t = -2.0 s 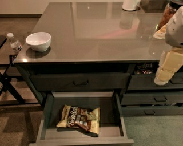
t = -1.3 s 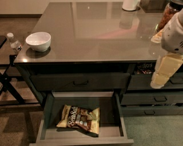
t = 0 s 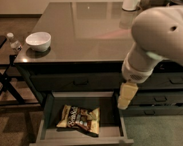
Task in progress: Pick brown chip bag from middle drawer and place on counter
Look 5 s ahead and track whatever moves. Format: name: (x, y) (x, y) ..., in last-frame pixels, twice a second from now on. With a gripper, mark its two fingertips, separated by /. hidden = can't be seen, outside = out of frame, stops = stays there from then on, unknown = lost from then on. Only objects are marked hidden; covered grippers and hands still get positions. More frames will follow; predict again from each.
robot gripper: (122, 107)/(124, 69) (102, 117)/(107, 83) (96, 121)/(102, 88) (92, 124)/(98, 94) (87, 125)/(94, 98) (85, 127)/(93, 100) (81, 132)/(88, 107) (79, 132)/(86, 109) (77, 131)/(85, 109) (76, 130)/(85, 109) (76, 130)/(84, 109)

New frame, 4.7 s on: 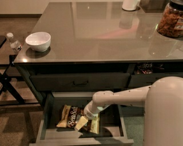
robot gripper: (76, 130)/(85, 109) (75, 130)/(84, 110) (75, 130)/(83, 110) (75, 130)/(83, 111) (76, 128)/(81, 114) (77, 126)/(80, 117) (77, 126)/(80, 117) (77, 124)/(80, 116) (78, 119)/(81, 112) (81, 117)/(84, 110) (83, 116)/(85, 109)

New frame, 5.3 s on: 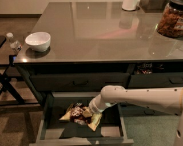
brown chip bag: (82, 115) (88, 115) (91, 112) (93, 110) (96, 103) (101, 96) (105, 93) (108, 88) (117, 78) (114, 73) (112, 67)
robot gripper: (84, 115)/(86, 109) (89, 114)/(91, 108) (92, 112)/(94, 105) (93, 109)/(96, 103) (96, 102)/(98, 96) (102, 95)/(104, 88) (106, 91)/(108, 84) (109, 85)/(111, 79) (119, 75)/(121, 69) (116, 69)/(118, 63) (113, 63)/(115, 57)

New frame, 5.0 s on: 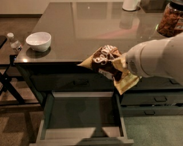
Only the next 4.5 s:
brown chip bag: (112, 67) (106, 55) (105, 47) (103, 44) (102, 42) (100, 40) (97, 39) (97, 39) (97, 40) (99, 43)
robot gripper: (113, 63)/(115, 57) (107, 52)/(109, 46) (106, 43)/(108, 38) (105, 40)/(107, 35) (103, 37)/(105, 33) (101, 35)/(103, 31) (98, 35)/(100, 30) (98, 35)/(100, 30) (97, 35)/(100, 30) (89, 39)/(103, 26)

